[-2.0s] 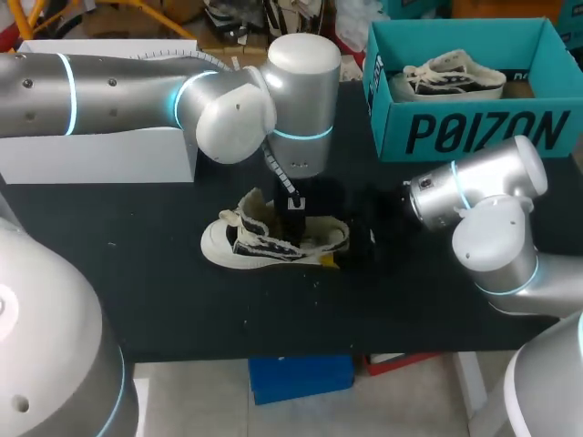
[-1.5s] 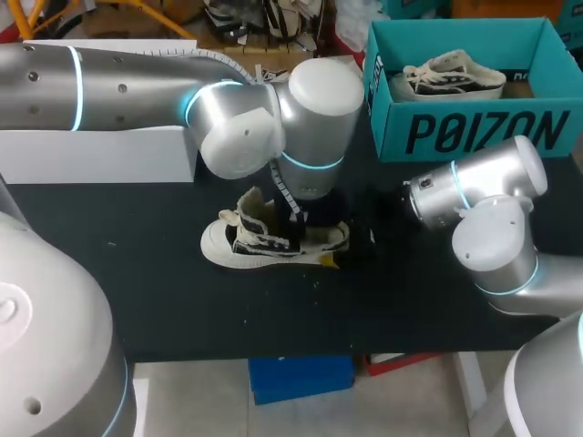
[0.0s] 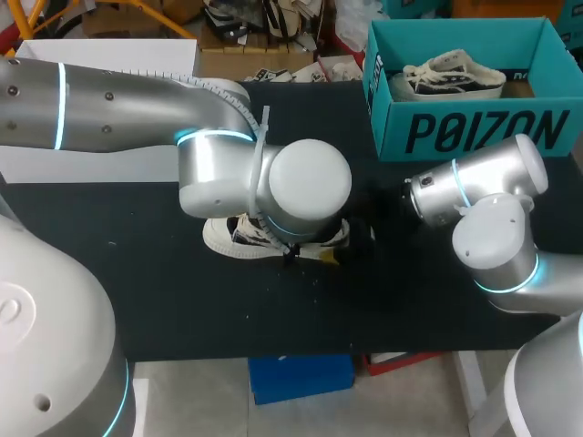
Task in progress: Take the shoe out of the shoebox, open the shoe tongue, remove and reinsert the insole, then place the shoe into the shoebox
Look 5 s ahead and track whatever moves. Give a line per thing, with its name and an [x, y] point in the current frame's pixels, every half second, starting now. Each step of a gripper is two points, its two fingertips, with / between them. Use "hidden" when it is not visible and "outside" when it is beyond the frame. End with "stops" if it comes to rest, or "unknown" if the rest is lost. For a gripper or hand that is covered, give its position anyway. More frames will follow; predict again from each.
blue and white insole: hidden hidden hidden [282, 235] [285, 233] [287, 232] [288, 232] [289, 233] [290, 233] [291, 230] [291, 227]
robot's left gripper: [284, 233]/[284, 236] [286, 236]/[286, 238] [288, 237]/[288, 238] [291, 233]/[291, 234] [291, 228]/[291, 229] [290, 228]/[290, 229] [299, 221]/[298, 239] [311, 221]/[308, 240] [324, 218]/[321, 237] [331, 220]/[330, 229] [329, 227]/[328, 231]

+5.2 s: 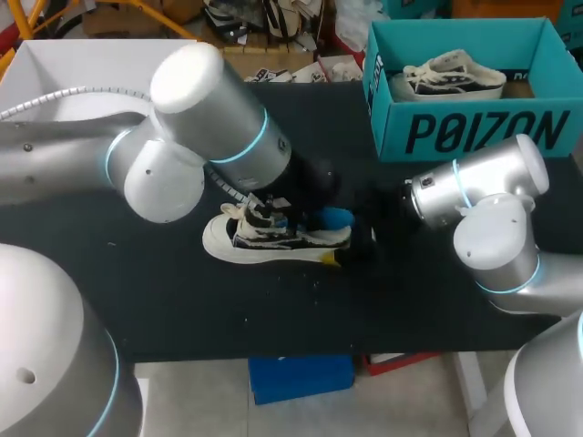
blue and white insole: [291, 226] [300, 201] [302, 179] [305, 173] [312, 148] [318, 110] [328, 91] stops
robot's left gripper: [326, 227]/[325, 231] [332, 186]/[332, 190] [327, 160]/[327, 164] [331, 154]/[331, 157] [326, 108]/[326, 110] [327, 61]/[327, 63] [334, 33]/[333, 34] stops
robot's right gripper: [320, 259]/[320, 229] [320, 259]/[320, 229] [320, 259]/[320, 229] [320, 259]/[320, 229] [320, 259]/[320, 229] [320, 259]/[320, 229] [320, 259]/[320, 229] [320, 259]/[320, 229] [331, 261]/[331, 227] [331, 257]/[334, 222] [324, 256]/[327, 220]

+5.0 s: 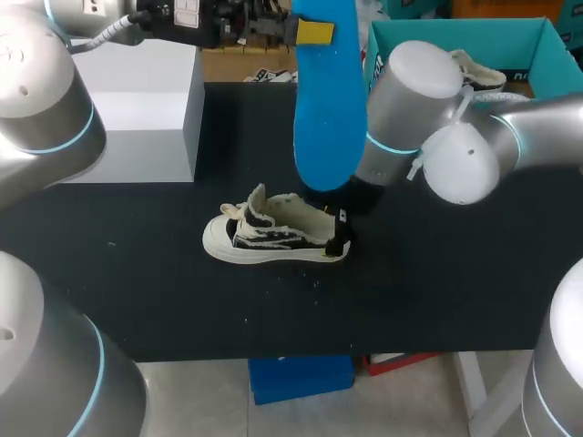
robot's right gripper: [324, 256]/[327, 220] [318, 251]/[319, 216] [314, 250]/[315, 215] [307, 247]/[309, 212] [317, 249]/[317, 213] [317, 255]/[319, 220] [322, 262]/[324, 228] [323, 263]/[325, 229] [335, 253]/[337, 219] [328, 240]/[329, 205] [307, 237]/[307, 201]

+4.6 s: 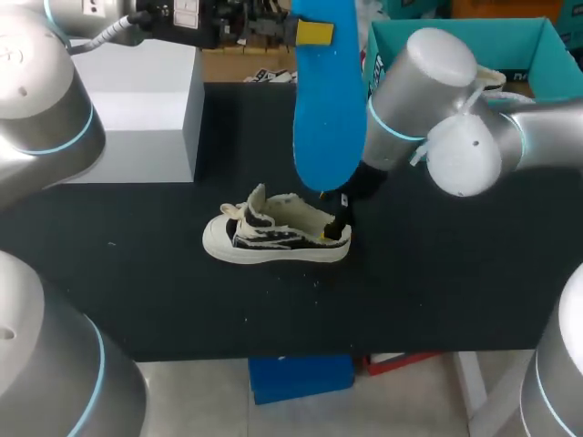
black and white sneaker: [276, 231] [276, 231] [276, 231] [276, 231] [276, 230] [279, 224] [287, 211] [302, 189] [296, 188] [300, 196] [301, 207]
robot's right gripper: [322, 240]/[324, 204] [305, 236]/[305, 200] [294, 233]/[293, 201] [288, 225]/[289, 209] [291, 218]/[291, 218] [291, 218]/[291, 218] [306, 195]/[306, 195] [317, 180]/[318, 179] [311, 182]/[311, 182] [315, 199]/[316, 199] [316, 210]/[317, 210]

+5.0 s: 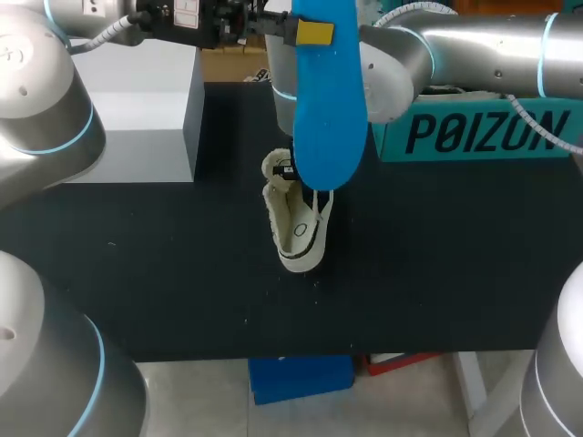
blue and white insole: [329, 88] [329, 88] [329, 88] [329, 88] [329, 88] [329, 88] [329, 88] [328, 85] [320, 98] [311, 105] [300, 150]
robot's left gripper: [332, 32]/[332, 33] [332, 32]/[332, 33] [332, 32]/[332, 33] [332, 32]/[332, 33] [332, 32]/[332, 33] [332, 32]/[332, 33] [332, 32]/[332, 33] [332, 32]/[332, 33] [334, 64]/[334, 68] [322, 94]/[322, 101] [322, 149]/[321, 156]
robot's right gripper: [316, 210]/[317, 210] [309, 210]/[326, 212] [303, 177]/[346, 190] [319, 172]/[357, 189] [323, 154]/[354, 178] [335, 146]/[354, 173] [342, 146]/[353, 172] stops

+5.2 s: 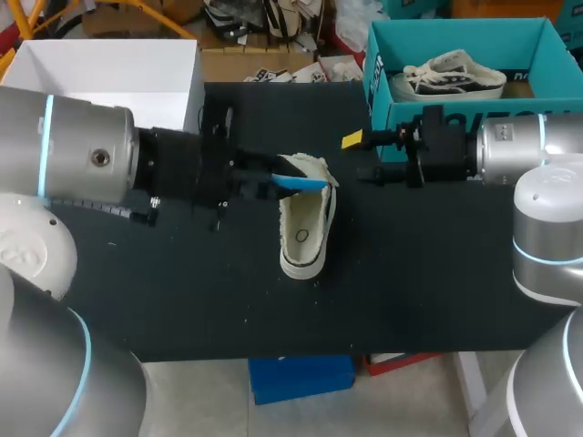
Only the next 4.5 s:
blue and white insole: [294, 181] [272, 207] [269, 217] [271, 232] [273, 230] [274, 224] [281, 204] [289, 189] stops
robot's left gripper: [305, 175]/[304, 181] [282, 220]/[281, 226] [279, 234]/[279, 240] [283, 258]/[283, 262] [280, 277]/[280, 280] [282, 260]/[282, 262] [289, 239]/[289, 241] [297, 223]/[297, 226] stops
robot's right gripper: [342, 145]/[353, 173] [342, 145]/[353, 173] [342, 145]/[353, 173] [342, 145]/[353, 173] [342, 145]/[353, 173] [342, 145]/[353, 173] [342, 145]/[353, 173] [342, 145]/[353, 173] [333, 149]/[343, 175] [306, 163]/[316, 188]

